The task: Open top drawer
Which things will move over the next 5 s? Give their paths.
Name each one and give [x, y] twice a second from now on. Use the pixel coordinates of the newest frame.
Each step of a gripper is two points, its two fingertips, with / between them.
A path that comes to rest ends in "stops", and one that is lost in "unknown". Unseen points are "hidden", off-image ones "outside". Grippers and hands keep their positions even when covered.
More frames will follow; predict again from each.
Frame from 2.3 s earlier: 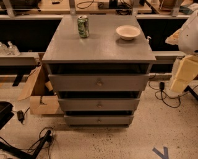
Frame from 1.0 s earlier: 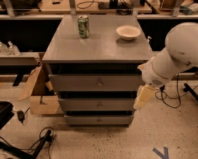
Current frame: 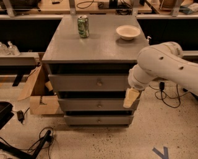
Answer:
robot gripper: [130, 71]/[127, 107] [128, 73]/[127, 103] [126, 73]/[125, 100] [124, 72]/[123, 97] [122, 71]/[121, 96] [120, 73]/[120, 98] [119, 77]/[119, 96] [119, 80]/[119, 92] [119, 81]/[120, 89] [120, 82]/[120, 86] [120, 83]/[121, 86]

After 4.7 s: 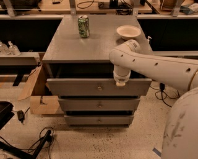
gray top drawer: [99, 78] [99, 79] [99, 79] [99, 81] [99, 82] [99, 84] [99, 86] stops
robot gripper: [120, 82]/[120, 86] [120, 83]/[121, 86] [120, 83]/[121, 87] [121, 85]/[121, 90] [122, 88]/[122, 91] [123, 90]/[123, 94] [123, 92]/[124, 94] [124, 94]/[124, 97] [127, 100]/[127, 104] [127, 99]/[127, 104] [127, 83]/[126, 105]

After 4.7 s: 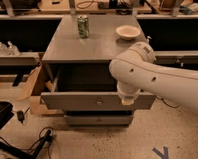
gray top drawer: [99, 86] [99, 86] [99, 86] [99, 86] [99, 86] [99, 88] [99, 92] [99, 95] stops
robot gripper: [127, 98]/[127, 104] [127, 76]/[126, 105] [124, 72]/[124, 106] [121, 77]/[120, 107] [118, 83]/[117, 109] [120, 95]/[120, 109] [123, 105]/[123, 113] [125, 112]/[126, 116] [128, 113]/[129, 116] [130, 114]/[131, 117] [140, 110]/[140, 113]

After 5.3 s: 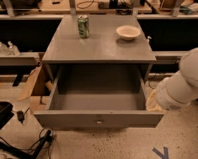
gray top drawer: [99, 95] [99, 95] [99, 95] [99, 95] [99, 95] [99, 97] [99, 100] stops
robot gripper: [147, 106]/[148, 109] [140, 97]/[141, 101] [133, 89]/[135, 93] [129, 91]/[130, 95] [129, 99]/[130, 102] [130, 110]/[131, 113] [130, 114]/[131, 117] [135, 108]/[137, 112] [141, 96]/[142, 100] [151, 85]/[153, 89] [154, 82]/[155, 86]

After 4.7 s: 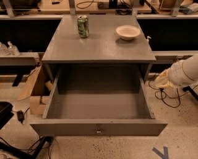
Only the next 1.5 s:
robot gripper: [155, 82]/[156, 86] [154, 82]/[155, 86] [154, 73]/[159, 95] [155, 64]/[164, 104]

